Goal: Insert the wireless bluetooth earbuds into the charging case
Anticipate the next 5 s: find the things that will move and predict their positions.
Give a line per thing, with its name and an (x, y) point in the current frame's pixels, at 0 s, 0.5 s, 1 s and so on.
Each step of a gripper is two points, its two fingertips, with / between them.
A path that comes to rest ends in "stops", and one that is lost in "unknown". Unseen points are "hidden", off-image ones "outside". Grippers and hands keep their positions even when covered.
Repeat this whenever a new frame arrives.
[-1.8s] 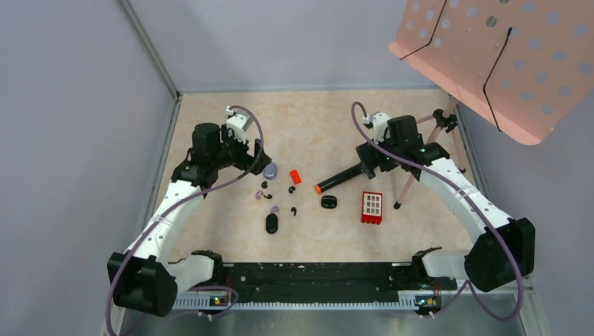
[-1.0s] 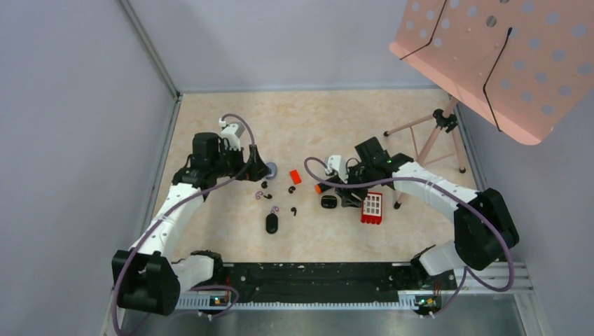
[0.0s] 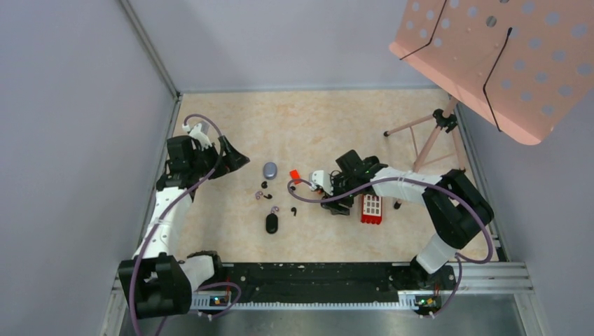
black charging case: (329, 201) (325, 183) (317, 142) (308, 137) (303, 136) (302, 138) (307, 141) stops
robot's left gripper: (230, 167)/(248, 159) (234, 166)/(250, 158) (282, 134)/(294, 138) (301, 129)/(309, 136) (308, 133)/(310, 136) (308, 137)/(309, 141) (306, 141)/(307, 147) (309, 140)/(310, 146) (308, 143)/(309, 151) stops
robot's right gripper: (332, 213)/(333, 197) (330, 207)/(331, 196) (319, 148)/(323, 135) (310, 141)/(314, 127) (307, 137)/(310, 123) (317, 130)/(324, 103) (316, 150)/(316, 133) (312, 148)/(312, 142) stops

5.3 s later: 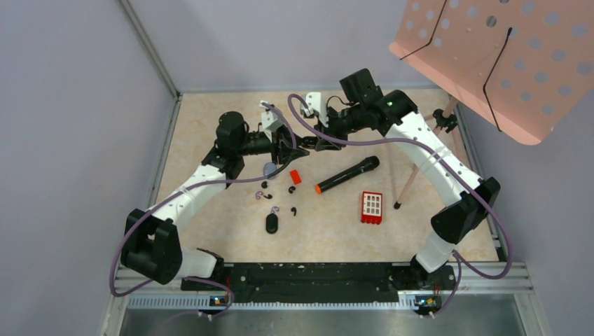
black charging case: (309, 143) (310, 142) (312, 142) (313, 141) (314, 139) (284, 134) (253, 128) (229, 128) (224, 130) stops
robot's left gripper: (308, 143)/(310, 152) (309, 144)/(310, 149) (311, 144)/(312, 149) (311, 144)/(312, 150) (311, 145)/(312, 150) (282, 137)/(284, 139) (252, 135)/(256, 136) (230, 138)/(234, 137) (227, 140)/(231, 139) stops
robot's right gripper: (315, 148)/(316, 142) (315, 149)/(316, 141) (311, 145)/(314, 132) (312, 135)/(316, 122) (311, 124)/(315, 110) (321, 149)/(323, 141) (303, 184)/(304, 179) (295, 205)/(297, 200) (292, 213)/(294, 208) stops

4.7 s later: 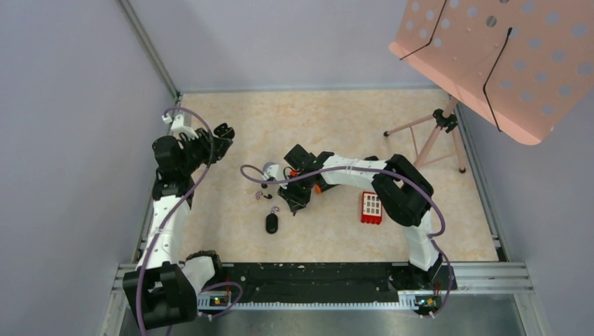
black charging case: (224, 132) (226, 133) (237, 134) (263, 134) (285, 134) (289, 132) stops
robot's left gripper: (226, 141)/(230, 140) (228, 143)/(232, 142) (231, 144)/(234, 143) (250, 142)/(253, 142) (285, 142)/(287, 145) (289, 142)/(291, 144) stops
robot's right gripper: (292, 211)/(293, 207) (292, 211)/(293, 207) (294, 208)/(294, 206) (301, 170)/(301, 168) (302, 127)/(302, 124) (299, 123)/(299, 120) (298, 124)/(298, 121) (297, 127)/(297, 125) (297, 131)/(296, 129) (298, 135)/(297, 127) (301, 118)/(304, 102)

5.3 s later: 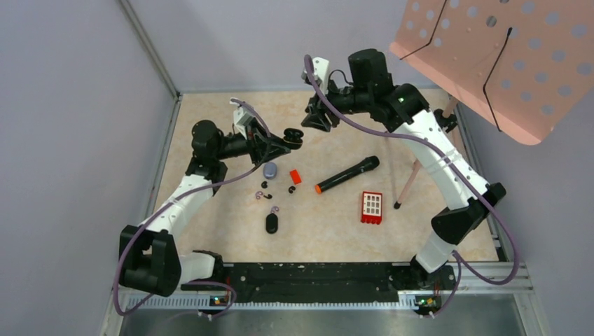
black charging case: (293, 137) (293, 140) (294, 144) (298, 164) (309, 195) (309, 195) (309, 195) (309, 195) (309, 195) (309, 195) (299, 156)
small rounded black earbud: (291, 189) (291, 189) (291, 189) (291, 189) (249, 187) stops
robot's left gripper: (289, 144)/(291, 148) (290, 145)/(291, 150) (290, 147)/(291, 152) (290, 146)/(293, 157) (283, 148)/(289, 157) (247, 164)/(258, 162) (229, 170)/(240, 164) (229, 170)/(239, 164) (231, 170)/(240, 163) (233, 167)/(241, 161) (245, 156)/(253, 151)
robot's right gripper: (302, 123)/(305, 112) (301, 140)/(302, 132) (302, 141)/(302, 137) (300, 136)/(300, 136) (310, 146)/(310, 145) (321, 177)/(322, 165) (316, 194)/(312, 183) (314, 196)/(310, 185) (315, 198)/(308, 188) (315, 200)/(308, 190) (306, 176)/(304, 165)

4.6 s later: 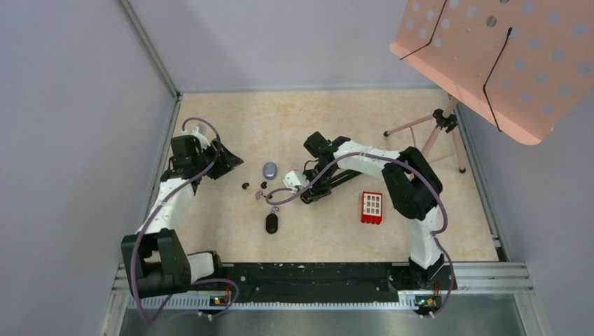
black charging case: (309, 195) (298, 151) (290, 125) (286, 128) (291, 132) (296, 139) (297, 141) (297, 141) (298, 140) (300, 139) (293, 137)
robot's left gripper: (233, 167)/(242, 161) (251, 152)/(259, 149) (281, 129)/(289, 132) (291, 126)/(294, 128) (295, 133)/(296, 136) (298, 139)/(298, 143) (300, 139)/(301, 146) stops
robot's right gripper: (314, 200)/(308, 190) (303, 166)/(303, 154) (294, 130)/(297, 117) (293, 130)/(296, 117) (302, 119)/(307, 102) (302, 144)/(302, 133) (301, 142)/(301, 138) (301, 142)/(301, 138) (301, 142)/(302, 134) (302, 133)/(304, 125) (301, 115)/(304, 107)

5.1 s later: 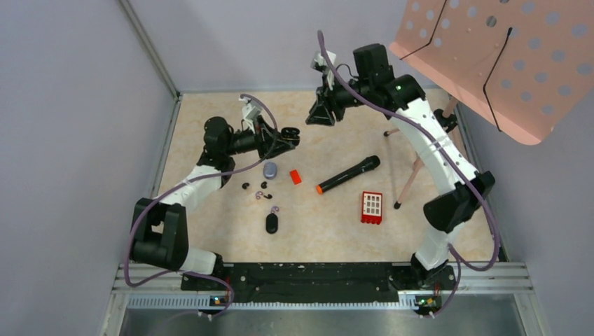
black charging case: (290, 136) (232, 125) (209, 136) (207, 137) (205, 138) (206, 138) (207, 139) (207, 140) (208, 141) (223, 136) (250, 128)
robot's left gripper: (292, 140)/(294, 144) (237, 129)/(241, 129) (211, 140)/(216, 138) (206, 140)/(212, 138) (206, 140)/(212, 138) (207, 142)/(212, 140) (208, 143)/(213, 141) (209, 145)/(214, 143) (209, 144)/(214, 142) (211, 145)/(217, 143) (246, 136)/(249, 138)
robot's right gripper: (307, 121)/(310, 114) (289, 167)/(290, 163) (280, 190)/(280, 184) (276, 197)/(272, 190) (275, 202)/(270, 194) (272, 201)/(268, 193) (271, 201)/(266, 195) (270, 203)/(266, 197) (272, 202)/(269, 198) (272, 201)/(271, 198) (283, 124)/(284, 122)

